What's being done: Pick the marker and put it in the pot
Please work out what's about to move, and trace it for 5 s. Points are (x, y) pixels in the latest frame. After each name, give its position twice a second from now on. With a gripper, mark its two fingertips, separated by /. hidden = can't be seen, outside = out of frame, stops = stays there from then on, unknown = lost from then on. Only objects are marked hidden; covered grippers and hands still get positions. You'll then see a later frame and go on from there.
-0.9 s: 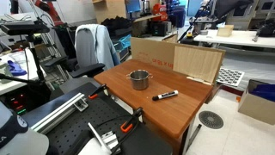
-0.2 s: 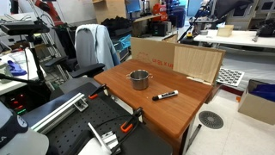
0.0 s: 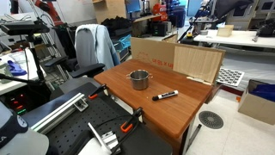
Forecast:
gripper: outside outside outside outside (138, 2)/(124, 5) (159, 28)/(143, 26) (167, 60)/(153, 53) (169, 81)/(156, 71) (174, 93)/(162, 82) (176, 103)/(164, 91) (176, 105)/(167, 95)

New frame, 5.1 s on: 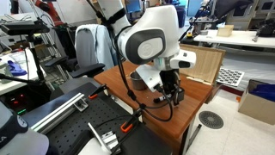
black and white marker: (166, 97) (168, 98) (167, 91) (168, 69) (154, 57) (154, 49) (149, 52) (146, 60) (144, 66) (142, 73) (141, 76)
gripper: (176, 104)/(167, 95) (174, 99)/(172, 97) (172, 94)/(170, 91) (173, 69)/(170, 67) (159, 55)/(156, 54) (158, 46)/(155, 45) (153, 48)/(150, 48) (149, 58)/(147, 57) (148, 64)/(146, 63) (147, 72)/(143, 70) (149, 71)/(139, 66)

